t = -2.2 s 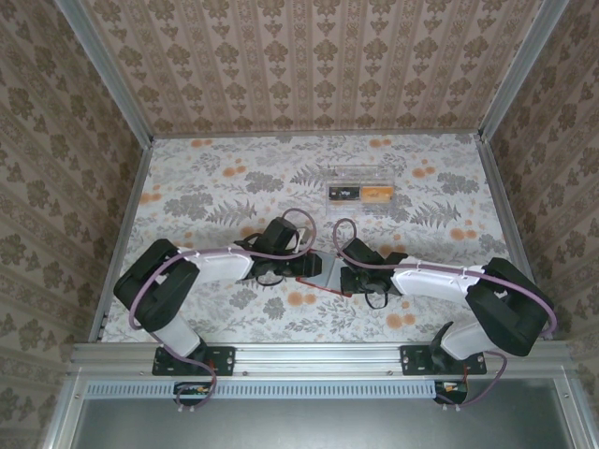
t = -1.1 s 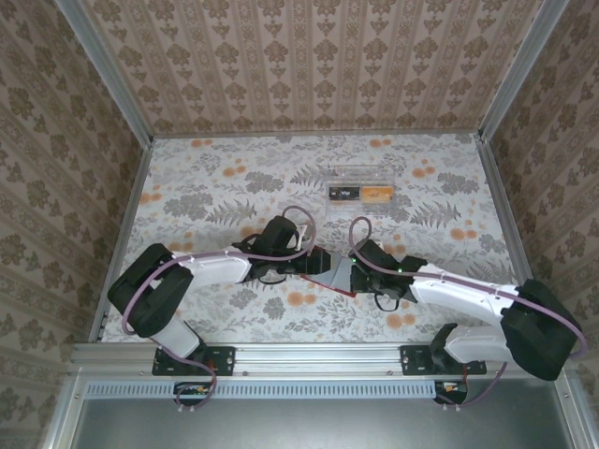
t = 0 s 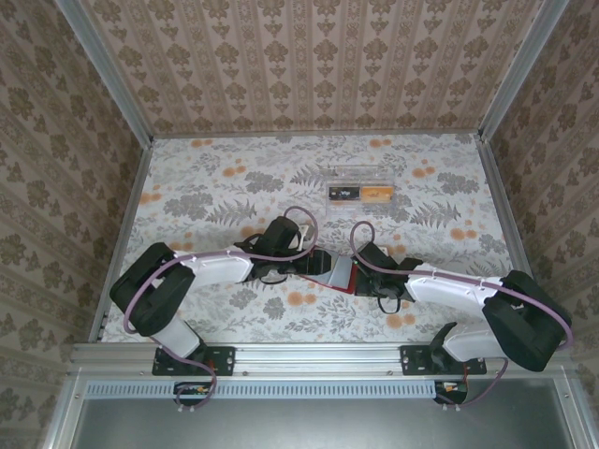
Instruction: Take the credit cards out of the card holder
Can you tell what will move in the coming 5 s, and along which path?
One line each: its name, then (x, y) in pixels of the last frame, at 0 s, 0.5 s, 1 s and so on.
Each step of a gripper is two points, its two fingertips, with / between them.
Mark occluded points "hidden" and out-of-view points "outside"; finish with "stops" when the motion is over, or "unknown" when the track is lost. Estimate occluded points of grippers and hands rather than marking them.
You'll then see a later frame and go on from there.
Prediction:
gold credit card: (320, 266) (321, 266) (325, 267) (328, 268) (328, 268) (328, 267) (328, 265) stops
robot's left gripper: (310, 265)/(329, 265) (313, 266)/(332, 266) (321, 268)/(340, 268) (323, 269)/(342, 269) (314, 256)/(328, 255) (318, 264)/(328, 263) stops
robot's right gripper: (364, 284)/(364, 284) (363, 284)/(364, 284) (363, 284)/(364, 284) (365, 283)/(371, 284) (351, 274)/(356, 275) (336, 269)/(340, 270) stops

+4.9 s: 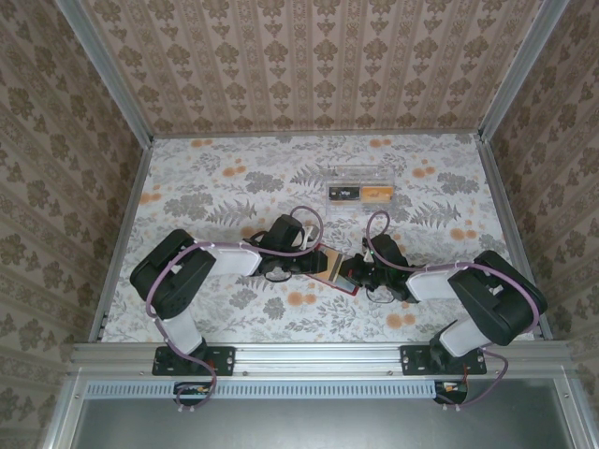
gold credit card: (329, 266) (343, 265) (358, 265) (370, 257) (374, 235) hidden hidden hidden hidden hidden hidden
robot's left gripper: (321, 267)/(327, 267) (320, 267)/(321, 266) (320, 266)/(321, 266) (316, 265)/(320, 265) (287, 239)/(309, 241) (255, 252)/(280, 254) (249, 254)/(276, 256) (247, 254)/(274, 255) stops
robot's right gripper: (338, 271)/(338, 271) (346, 272)/(346, 273) (358, 275)/(358, 276) (377, 264)/(377, 264) (369, 224)/(370, 224) (371, 211)/(371, 211) (375, 195)/(375, 194) (382, 197)/(382, 196) (379, 192)/(379, 191) (380, 195)/(381, 194) (382, 198)/(382, 197)

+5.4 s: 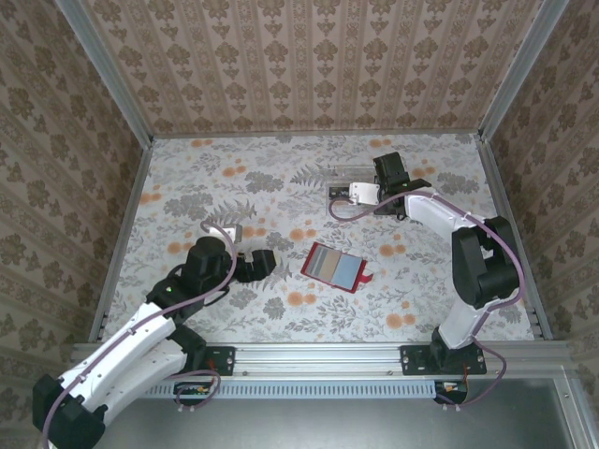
robot's left gripper: (244, 255)/(271, 254) (245, 257)/(272, 256) (245, 256)/(272, 255) (244, 256)/(271, 254) (248, 256)/(275, 254) (276, 260)/(294, 259) (302, 257)/(315, 257) (307, 260)/(320, 260) (307, 261)/(320, 261) (309, 263)/(324, 263) (313, 262)/(333, 261)
robot's right gripper: (380, 195)/(381, 194) (381, 192)/(381, 191) (381, 194)/(381, 192) (378, 188)/(379, 179) (379, 180)/(384, 172) (360, 223)/(366, 222) (360, 276)/(363, 276) (353, 272)/(356, 272) stops

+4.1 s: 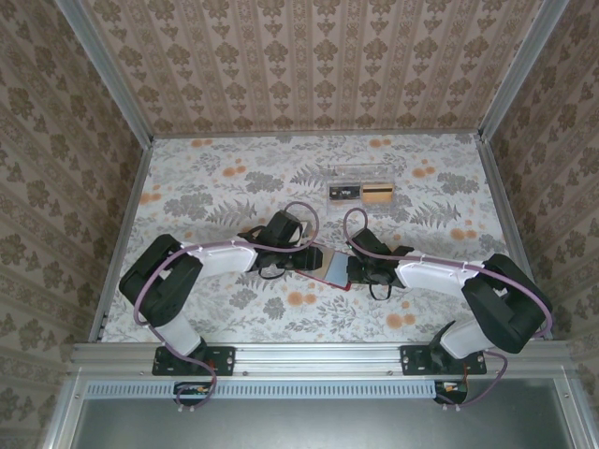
gold credit card: (316, 262) (319, 262) (321, 262) (323, 262) (324, 262) (325, 262) (325, 262) (326, 261) (340, 264) (360, 258) (358, 228)
robot's left gripper: (306, 262)/(320, 262) (311, 262)/(326, 263) (313, 261)/(337, 261) (310, 260)/(330, 259) (315, 256)/(322, 256) (315, 259)/(321, 259) (315, 259)/(320, 259) (315, 259)/(318, 259) (313, 258)/(316, 258) (313, 258)/(316, 257) (293, 239)/(312, 239)
robot's right gripper: (353, 272)/(356, 272) (352, 272)/(356, 272) (352, 272)/(356, 272) (353, 263)/(361, 264) (333, 263)/(338, 265) (330, 267)/(334, 269) (330, 266)/(333, 267) (334, 267)/(335, 267) (349, 269)/(349, 269) (368, 266)/(369, 266) (367, 229)/(368, 229)

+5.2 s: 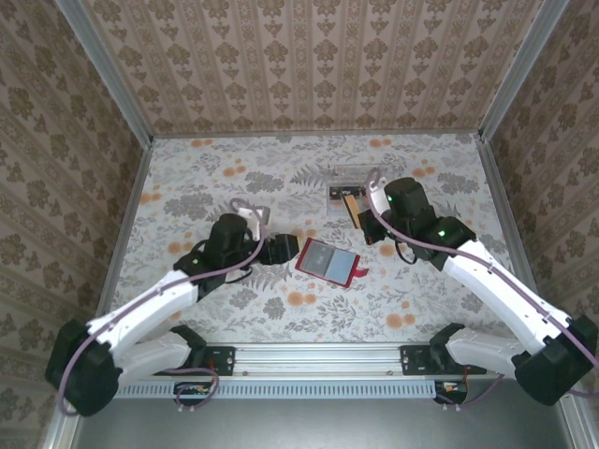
robot's left gripper: (275, 242)/(298, 242) (250, 253)/(275, 253) (245, 257)/(271, 256) (242, 257)/(268, 257) stops
robot's right gripper: (361, 216)/(362, 215) (365, 202)/(365, 202) (370, 194)/(370, 194) (378, 189)/(378, 188) (382, 197)/(382, 196) (378, 193)/(379, 193) (379, 191)/(379, 190) (384, 190)/(384, 190) (383, 190)/(383, 189) (381, 188)/(381, 187) (380, 183)/(380, 182)

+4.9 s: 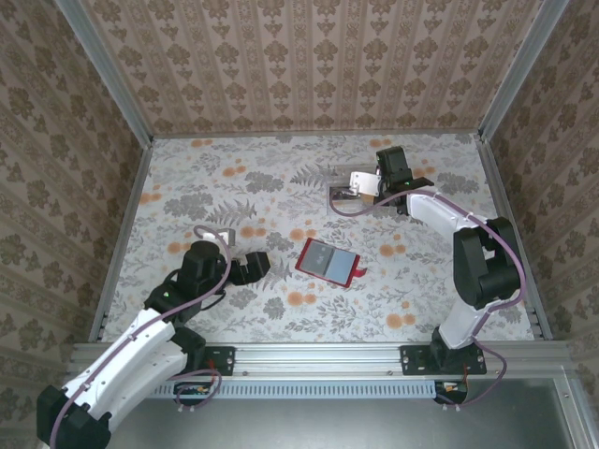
robot's left gripper: (239, 260)/(266, 257) (238, 260)/(265, 256) (239, 261)/(265, 258) (238, 262)/(265, 258) (239, 261)/(265, 257) (250, 265)/(275, 261) (281, 253)/(300, 250) (295, 258)/(310, 256) (295, 256)/(311, 255) (300, 253)/(316, 252) (311, 255)/(327, 253)
robot's right gripper: (380, 183)/(381, 182) (381, 185)/(381, 184) (385, 184)/(385, 183) (385, 185)/(385, 185) (382, 180)/(384, 176) (370, 179)/(375, 178) (355, 267)/(360, 268) (344, 265)/(349, 266) stops

